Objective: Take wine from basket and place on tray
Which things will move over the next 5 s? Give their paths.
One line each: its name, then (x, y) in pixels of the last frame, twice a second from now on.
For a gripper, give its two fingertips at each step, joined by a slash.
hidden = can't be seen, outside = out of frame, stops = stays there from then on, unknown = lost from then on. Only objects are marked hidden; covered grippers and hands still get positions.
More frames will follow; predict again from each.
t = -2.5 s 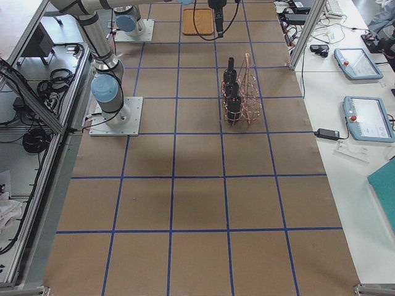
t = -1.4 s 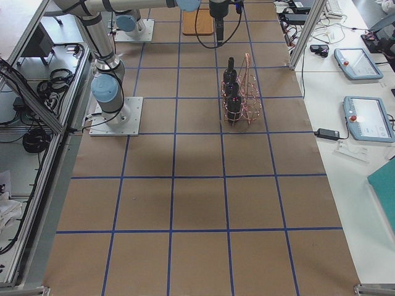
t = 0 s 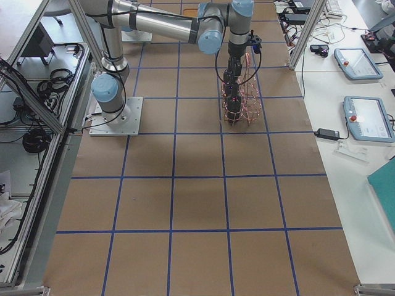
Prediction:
dark wine bottle: (232, 91) (232, 91) (232, 90) (234, 86) (234, 82) (223, 72) (215, 63) (212, 53) (208, 44) (207, 36) (211, 33)
robot's right gripper: (233, 69)/(235, 80) (234, 71)/(236, 81) (233, 74)/(234, 81) (233, 75)/(234, 80) (237, 66)/(238, 70) (229, 45)/(230, 50) (212, 46)/(212, 51) (208, 38)/(207, 41) (205, 28)/(203, 31) (207, 20)/(205, 23) (212, 15)/(209, 18)

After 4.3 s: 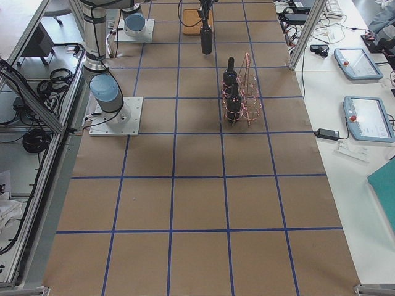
dark wine bottle: (206, 38) (210, 34) (213, 30) (210, 31) stops
robot's left gripper: outside outside outside outside outside outside outside outside outside (211, 2)/(210, 10) (209, 13)/(209, 20)
robot's right gripper: (206, 21)/(204, 24) (210, 17)/(207, 20) (214, 13)/(211, 16) (211, 14)/(209, 17) (209, 15)/(207, 18) (211, 11)/(205, 19) (213, 6)/(206, 16) (211, 11)/(208, 20) (213, 15)/(213, 26) (214, 20)/(217, 31) (216, 24)/(218, 36)

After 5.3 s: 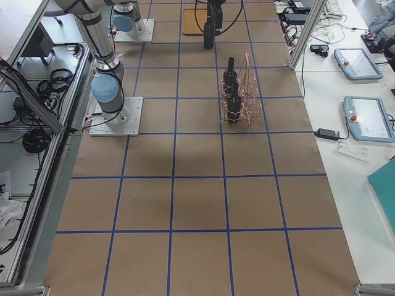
dark wine bottle: (209, 34) (209, 34) (209, 34) (209, 34) (209, 34) (209, 34) (209, 34) (209, 34) (209, 34) (209, 34) (208, 24)
robot's left gripper: (208, 15)/(208, 21) (207, 15)/(207, 21) (205, 18)/(205, 19) (205, 17)/(205, 17) (204, 13)/(203, 18) (208, 10)/(208, 17) (208, 12)/(208, 17) (208, 13)/(208, 19) (208, 15)/(208, 19) (208, 16)/(208, 19) (211, 4)/(211, 7)

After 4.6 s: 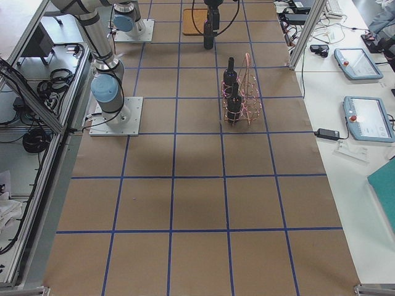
dark wine bottle: (209, 34) (207, 21) (205, 8) (203, 6) (202, 8) (200, 9) stops
robot's left gripper: (209, 15)/(208, 18) outside/(211, 2) outside outside outside outside outside outside outside outside outside

